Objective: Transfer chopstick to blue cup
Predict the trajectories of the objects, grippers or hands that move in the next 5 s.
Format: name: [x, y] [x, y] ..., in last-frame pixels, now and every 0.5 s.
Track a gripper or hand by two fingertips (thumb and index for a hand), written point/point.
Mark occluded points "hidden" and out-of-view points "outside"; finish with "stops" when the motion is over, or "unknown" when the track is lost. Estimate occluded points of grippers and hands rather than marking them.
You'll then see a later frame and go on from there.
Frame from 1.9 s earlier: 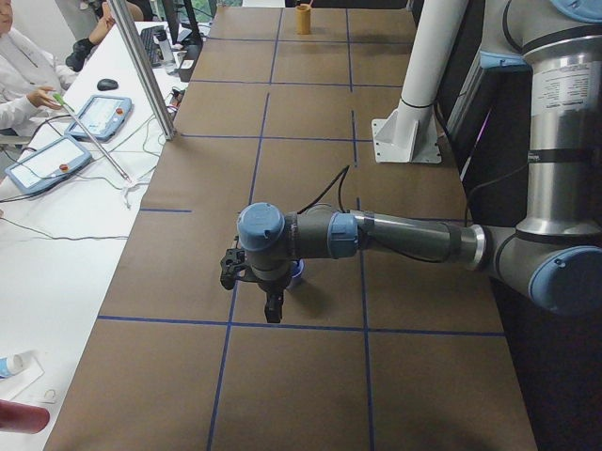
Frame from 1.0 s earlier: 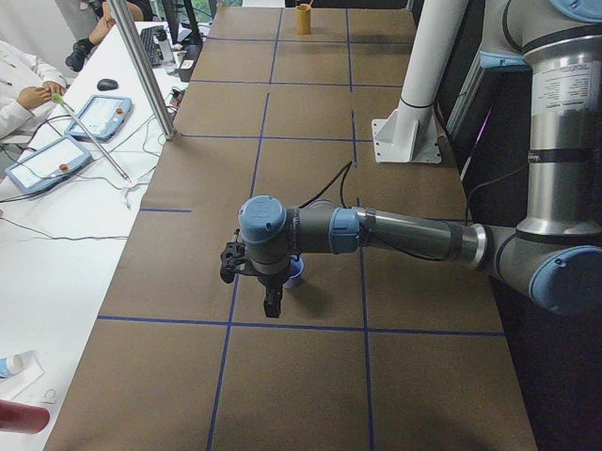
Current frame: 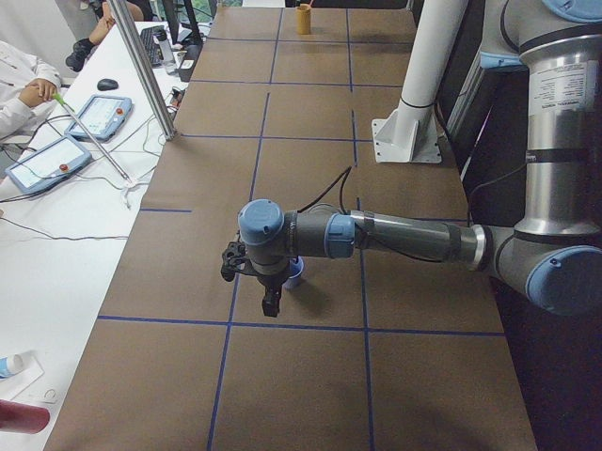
blue cup: [292, 272] [292, 272] [291, 272] [286, 258] [281, 245] [281, 207] [282, 164] [283, 125] stops
robot's left gripper: [277, 310]/[283, 277] [278, 298]/[281, 268] [287, 292]/[289, 265] [288, 293]/[290, 273] [281, 257]/[281, 256] [285, 160]/[284, 159] [290, 126]/[290, 125] [289, 125]/[288, 124] [287, 124]/[287, 123] [286, 127]/[285, 125] [290, 123]/[285, 108]

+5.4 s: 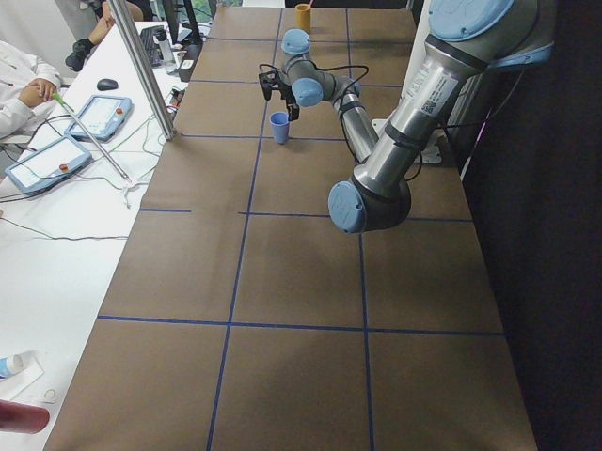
pink chopstick: [307, 13] [307, 13] [307, 13] [306, 13] [306, 14] [305, 14] [304, 13] [303, 11] [299, 10] [296, 10] [293, 14]
robot's right gripper: [299, 3]/outside [303, 1]/outside [315, 5]/outside [310, 0]/outside outside [314, 2]/outside [316, 3]/[318, 1] outside outside outside outside

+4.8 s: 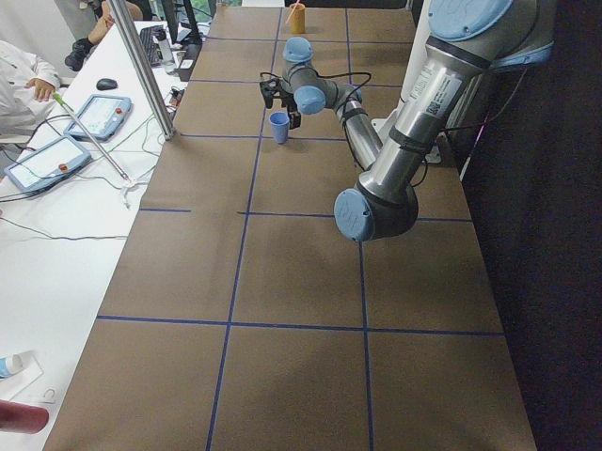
pink chopstick: [293, 9] [291, 26] [288, 42] [285, 60] [282, 79] [283, 92] [286, 104] [288, 116] stops
hand on the left: outside outside outside outside [32, 79]/[39, 84] [39, 78]/[46, 84] [48, 76]/[55, 84] [57, 75]/[63, 84] [71, 70]/[76, 80] [78, 67]/[82, 77] [80, 65]/[85, 75]
hand on the right: [26, 86]/[36, 99] [27, 86]/[37, 99] [27, 87]/[37, 99] [28, 87]/[38, 99] [31, 86]/[38, 97] outside outside outside [147, 18]/[155, 13] stops
robot's left gripper: [293, 128]/[286, 108] [291, 130]/[284, 109] [289, 133]/[282, 112] [289, 134]/[282, 113] [289, 137]/[282, 116] [289, 139]/[282, 118] [287, 163]/[282, 142] [289, 207]/[288, 184] [284, 255]/[290, 228] [275, 306]/[286, 275] [280, 311]/[290, 279]
robot's right gripper: outside [294, 8]/[295, 8] [293, 52]/[294, 52] [291, 67]/[292, 67] [290, 81]/[291, 81] [286, 91]/[291, 90] [272, 68]/[286, 66] [274, 30]/[284, 28] [290, 5]/outside outside outside

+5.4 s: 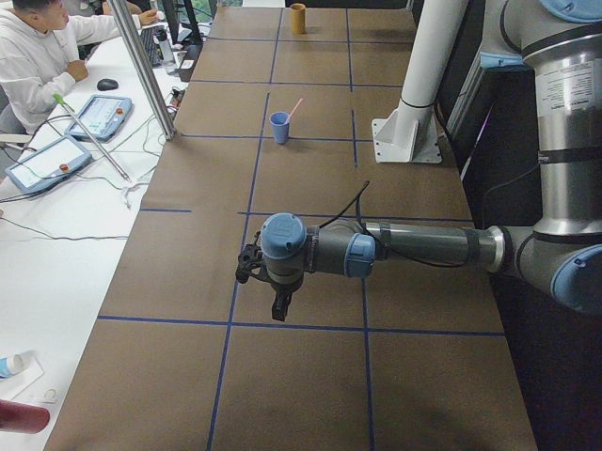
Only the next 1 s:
hand on the right: [152, 20]/[159, 12] [134, 19]/[140, 12] [115, 17]/[122, 11]
robot's left gripper: [283, 313]/[293, 281] [289, 321]/[297, 288] [292, 325]/[299, 291]

